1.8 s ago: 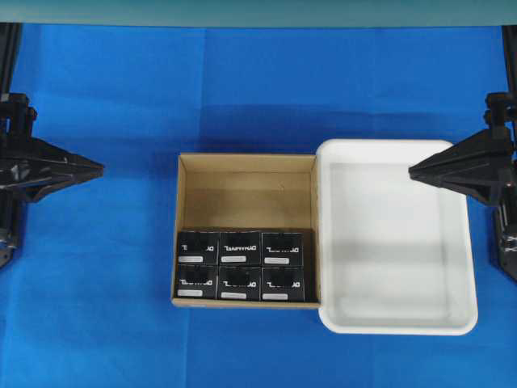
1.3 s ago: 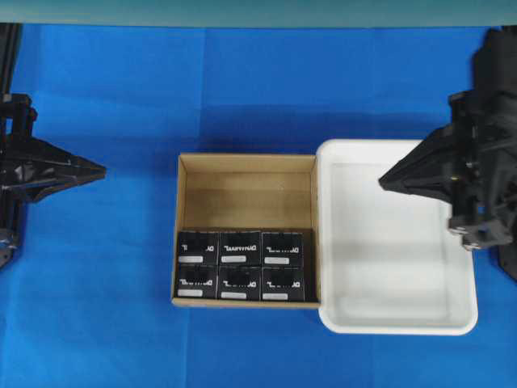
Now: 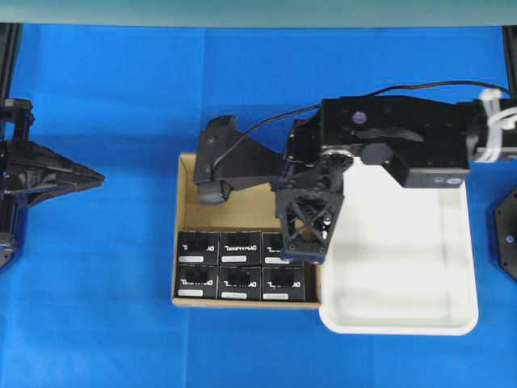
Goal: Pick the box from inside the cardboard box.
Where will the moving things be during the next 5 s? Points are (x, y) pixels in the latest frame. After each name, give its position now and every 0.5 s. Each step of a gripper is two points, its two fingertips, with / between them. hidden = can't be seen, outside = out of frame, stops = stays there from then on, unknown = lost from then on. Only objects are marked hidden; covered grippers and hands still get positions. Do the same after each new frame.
small black box with white label: (282, 249) (282, 249) (282, 249) (282, 249) (282, 248) (283, 244) (285, 229) (287, 214) stops
left gripper: (104, 176)/(103, 183) (100, 175)/(99, 181) (98, 179)/(96, 186) (97, 184)/(96, 191) (97, 185)/(95, 192) (97, 185)/(95, 192) (97, 185)/(95, 191) (97, 184)/(95, 191) (95, 183)/(94, 189) (94, 181)/(92, 188) (92, 179)/(91, 186)
right gripper: (287, 242)/(311, 252) (279, 252)/(304, 260) (276, 255)/(301, 261) (271, 252)/(297, 257) (271, 249)/(296, 253) (272, 245)/(297, 249) (272, 231)/(299, 235) (273, 217)/(300, 221) (285, 198)/(315, 204) (298, 177)/(332, 186) (311, 156)/(349, 168)

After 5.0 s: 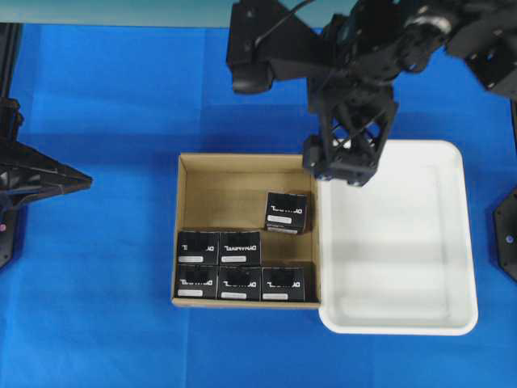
small black box with white label: (286, 213) (286, 213) (286, 213) (286, 213) (286, 213) (286, 213) (286, 213) (286, 213) (296, 193) (321, 143) (342, 125)
right gripper: (312, 155)/(349, 167) (300, 178)/(335, 188) (288, 199)/(321, 208) (279, 211)/(310, 218) (278, 214)/(307, 220) (276, 217)/(304, 222) (276, 217)/(302, 222) (275, 217)/(301, 222) (287, 198)/(314, 203) (320, 151)/(349, 157) (344, 134)/(374, 140)

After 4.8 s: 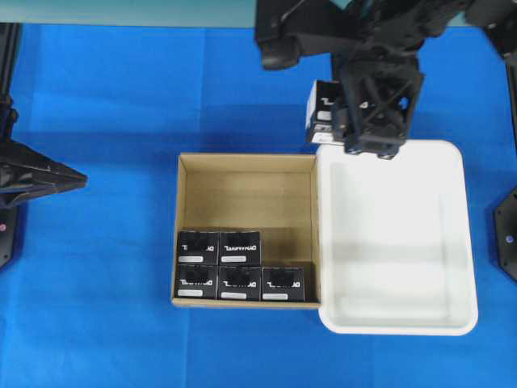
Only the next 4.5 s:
small black box with white label: (337, 113) (349, 143) (361, 172) (359, 171) (356, 175) (355, 177) stops
right gripper: (339, 123)/(371, 129) (351, 151)/(380, 156) (363, 179)/(389, 183) (357, 178)/(382, 182) (352, 180)/(377, 184) (351, 182)/(376, 186) (343, 185)/(372, 190) (357, 166)/(388, 173) (366, 156)/(397, 164) (365, 156)/(397, 164)

